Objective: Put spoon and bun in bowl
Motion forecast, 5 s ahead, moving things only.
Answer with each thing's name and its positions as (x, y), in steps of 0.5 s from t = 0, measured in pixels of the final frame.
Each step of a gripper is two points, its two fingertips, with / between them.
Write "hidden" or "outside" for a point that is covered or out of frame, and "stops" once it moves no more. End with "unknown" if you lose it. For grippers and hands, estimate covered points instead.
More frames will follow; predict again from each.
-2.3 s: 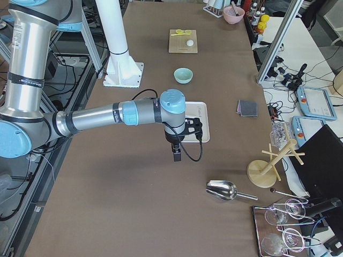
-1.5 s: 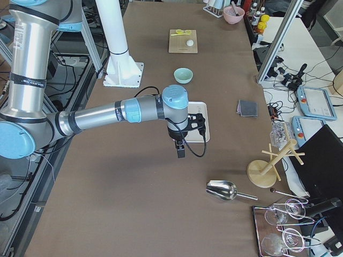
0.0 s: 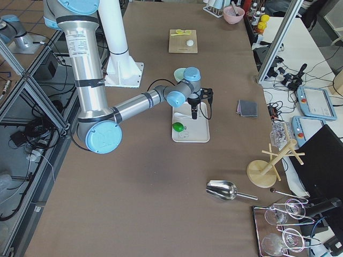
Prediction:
white spoon: (182, 116) (182, 116) (182, 115) (183, 113) (188, 99) (192, 81) (190, 80) (187, 79) (185, 78) hidden hidden
robot's left gripper: (200, 4)/(196, 8) (200, 4)/(195, 8) (199, 4)/(194, 8) (199, 5)/(194, 8) (199, 5)/(194, 8) (199, 5)/(194, 9) (199, 5)/(194, 9) (199, 5)/(194, 9) (198, 6)/(193, 9) (196, 14)/(192, 17) (194, 30)/(190, 33)
robot's right gripper: (195, 107)/(195, 119) (190, 109)/(189, 120) (187, 115)/(187, 119) (188, 115)/(187, 117) (193, 102)/(192, 104) (191, 80)/(190, 82) (185, 76)/(184, 78) (188, 74)/(184, 78) (195, 72)/(189, 79) (200, 83)/(198, 92) (201, 109)/(205, 122)

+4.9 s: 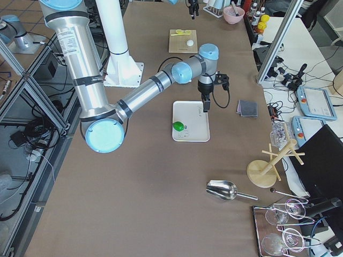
white round bun: (190, 43) (190, 43) (190, 43) (191, 42) (191, 42) (190, 50) (187, 62) (184, 71) (182, 73) stops
robot's left gripper: (195, 26)/(191, 29) (194, 38)/(190, 43) (192, 46)/(188, 50) (190, 50)/(187, 52) (190, 50)/(189, 51) (192, 51)/(192, 52) (187, 67)/(186, 67) (185, 75)/(185, 75) (185, 74)/(182, 76) (190, 60)/(187, 64) (199, 35)/(195, 40)
robot's right gripper: (203, 100)/(205, 112) (195, 130)/(201, 146) (190, 146)/(196, 164) (190, 147)/(196, 165) (191, 146)/(197, 164) (188, 149)/(194, 167) (185, 156)/(189, 175) (184, 157)/(188, 176) (185, 157)/(188, 176) (179, 163)/(181, 183) (170, 172)/(171, 192)

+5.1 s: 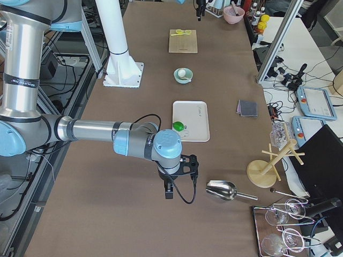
robot's left gripper: (200, 27)/(196, 31) (196, 8)/(193, 12) (193, 1)/(191, 5) (190, 1)/(188, 6) stops
robot's right gripper: (169, 173)/(170, 194) (169, 175)/(169, 195) (170, 174)/(170, 195) (170, 173)/(170, 193) (170, 171)/(170, 191) (171, 168)/(171, 189) stops

